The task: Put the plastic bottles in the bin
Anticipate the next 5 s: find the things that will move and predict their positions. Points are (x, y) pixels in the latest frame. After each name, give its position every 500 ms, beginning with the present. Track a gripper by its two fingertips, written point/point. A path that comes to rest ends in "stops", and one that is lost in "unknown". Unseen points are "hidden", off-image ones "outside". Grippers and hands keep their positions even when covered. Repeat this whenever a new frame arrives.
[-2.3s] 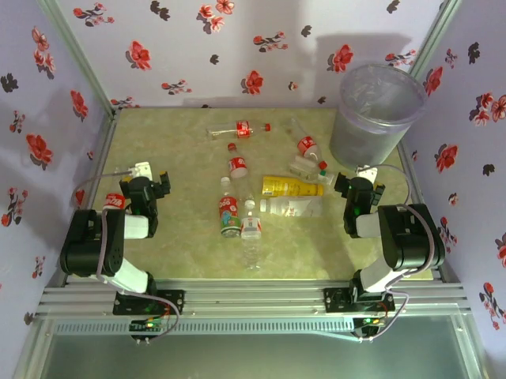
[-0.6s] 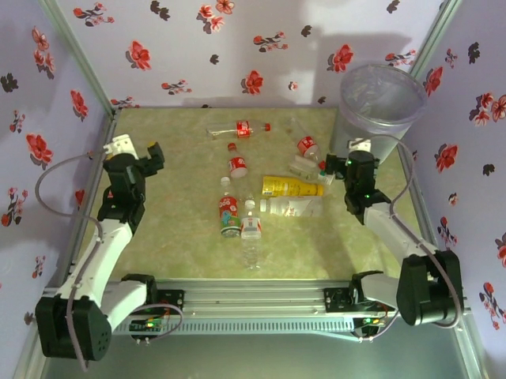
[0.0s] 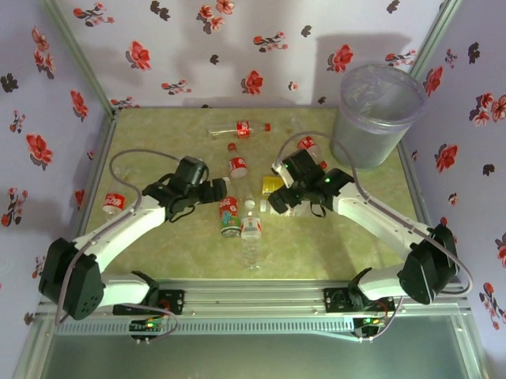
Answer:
bottle with red and green label: (229, 209) (227, 196) (225, 183) (222, 170) (236, 162) (250, 153) (310, 110) (381, 74) (395, 82) (386, 92) hidden
robot's left gripper: (197, 192)/(221, 188) (212, 205)/(232, 201) (210, 200)/(223, 196) (217, 171)/(227, 164) (240, 161)/(246, 153) (241, 162)/(250, 149) (199, 157)/(213, 141) (149, 176)/(175, 163) (99, 196)/(126, 179) (93, 210)/(117, 193) (100, 209)/(125, 195)
robot's right gripper: (277, 198)/(299, 182) (282, 192)/(307, 180) (281, 193)/(307, 184) (245, 184)/(262, 183) (238, 183)/(253, 183) (242, 179)/(251, 179) (290, 140)/(304, 141) (376, 93)/(393, 98) (375, 104)/(391, 108) (368, 112)/(387, 117) (365, 112)/(390, 117)

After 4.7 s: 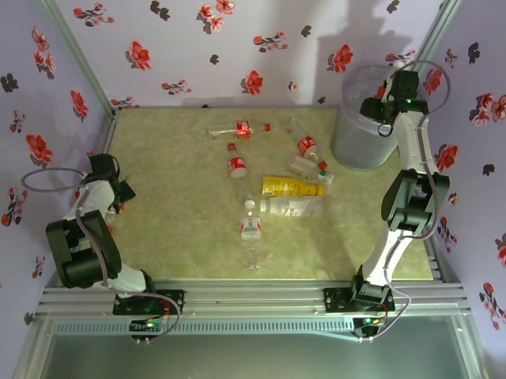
red-capped cola bottle: (115, 198) (115, 197) (117, 192) (153, 169) (204, 159) (240, 160) (250, 159) (251, 151) (334, 93) (384, 84) (398, 66)
grey bin with plastic liner: (377, 117) (378, 118) (379, 118) (379, 118) (379, 118) (379, 118) (379, 118) (379, 118) (379, 118) (383, 118) (387, 113)
robot's left gripper: (96, 213)/(121, 196) (101, 208)/(127, 195) (109, 204)/(129, 195) (137, 184)/(154, 176) (197, 165)/(212, 163) (233, 170)/(246, 172) (238, 166)/(251, 167) (236, 162)/(255, 164) (218, 177)/(240, 174) (225, 199)/(247, 194) (230, 199)/(252, 195)
robot's right gripper: (367, 112)/(388, 117) (366, 110)/(391, 116) (365, 96)/(392, 101) (328, 117)/(354, 120) (274, 137)/(293, 142) (246, 139)/(262, 145) (243, 144)/(254, 149) (247, 134)/(256, 138) (331, 78)/(343, 81) (391, 65)/(404, 70) (406, 47)/(420, 54)

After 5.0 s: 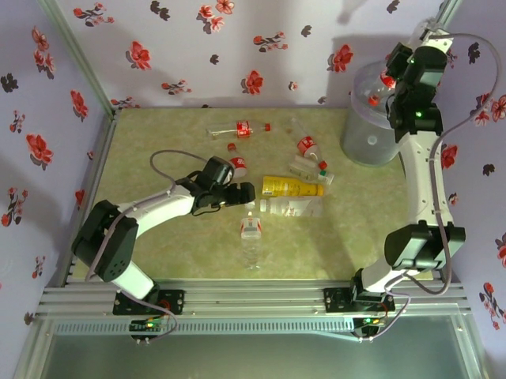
red-capped cola bottle: (398, 66) (398, 67) (386, 88) hidden hidden hidden hidden hidden hidden hidden hidden
red-capped cola bottle: (239, 173) (239, 173) (239, 173) (239, 173) (239, 173) (239, 173) (239, 173) (239, 173) (239, 169) (244, 164) (250, 161)
robot's left gripper: (230, 199)/(252, 195) (230, 200)/(252, 195) (230, 200)/(252, 195) (230, 198)/(252, 194) (229, 203)/(252, 198) (232, 206)/(253, 203) (229, 193)/(254, 189) (226, 178)/(245, 172) (229, 175)/(243, 173) (233, 167)/(247, 170) (240, 162)/(253, 166)
robot's right gripper: (405, 47)/(419, 54) (400, 48)/(415, 53) (384, 74)/(398, 77) (371, 87)/(393, 93) (367, 87)/(391, 93) (361, 90)/(391, 97) (332, 150)/(360, 155) (330, 169)/(356, 174) (312, 166)/(336, 173) (264, 140)/(283, 148) (247, 146)/(264, 153)

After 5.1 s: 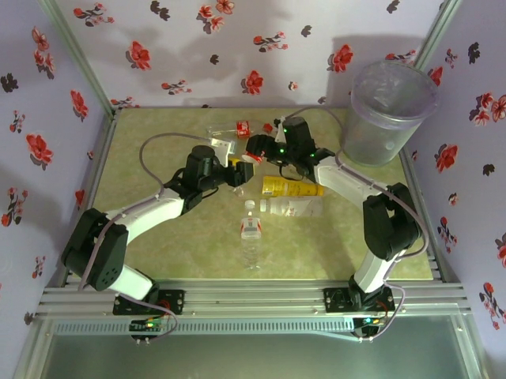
red-capped cola bottle: (251, 160) (255, 154) (311, 115) (373, 81) (384, 78) (384, 88) hidden hidden hidden hidden (385, 118)
robot's left gripper: (241, 162)/(254, 165) (239, 160)/(258, 165) (228, 161)/(250, 165) (225, 186)/(246, 185) (225, 189)/(247, 187) (226, 189)/(248, 187) (226, 191)/(248, 189) (228, 190)/(250, 188) (230, 192)/(253, 189) (227, 214)/(251, 212) (239, 224)/(265, 226)
robot's right gripper: (248, 146)/(262, 152) (251, 142)/(260, 146) (314, 96)/(327, 99) (383, 63)/(399, 69) (383, 58)/(400, 61) (379, 71)/(395, 73) (375, 88)/(395, 91) (365, 86)/(396, 89) (357, 92)/(387, 94) (340, 134)/(368, 140) (336, 148)/(364, 154)

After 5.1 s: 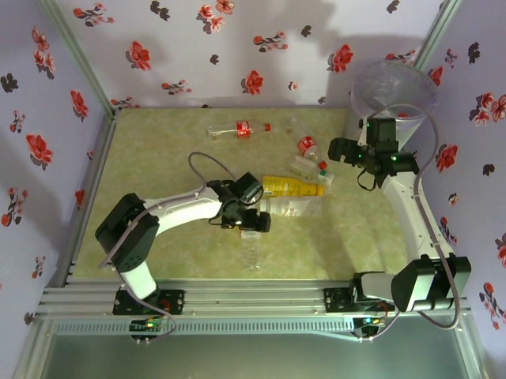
clear water bottle with white cap: (251, 235) (246, 227) (239, 195) (241, 176) (250, 166) (290, 128) (354, 90) (382, 80) (384, 79) (387, 78) (385, 85)
robot's left gripper: (239, 226)/(264, 228) (237, 221)/(254, 222) (222, 188)/(237, 184) (236, 168)/(248, 161) (237, 165)/(252, 155) (221, 162)/(236, 150) (215, 177)/(232, 164) (214, 182)/(231, 169) stops
robot's right gripper: (335, 148)/(364, 155) (324, 157)/(350, 163) (278, 185)/(297, 186) (246, 194)/(262, 193) (247, 187)/(258, 187) (280, 157)/(293, 156) (351, 110)/(367, 112) (377, 98)/(392, 103) (383, 85)/(397, 90) (374, 95)/(387, 99) (369, 92)/(391, 100)

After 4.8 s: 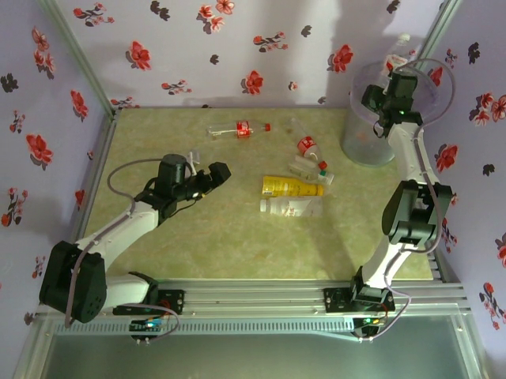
clear water bottle with white cap: (387, 78) (383, 96) (384, 107) hidden hidden hidden hidden hidden (390, 113) stops
robot's right gripper: (372, 94)/(390, 100) (366, 93)/(391, 102) (368, 88)/(395, 97) (352, 94)/(372, 95) (358, 94)/(361, 94) (353, 94)/(360, 93) (328, 113)/(348, 109) (304, 149)/(329, 142) (296, 149)/(317, 143) (297, 145)/(313, 141) (298, 143)/(311, 140)

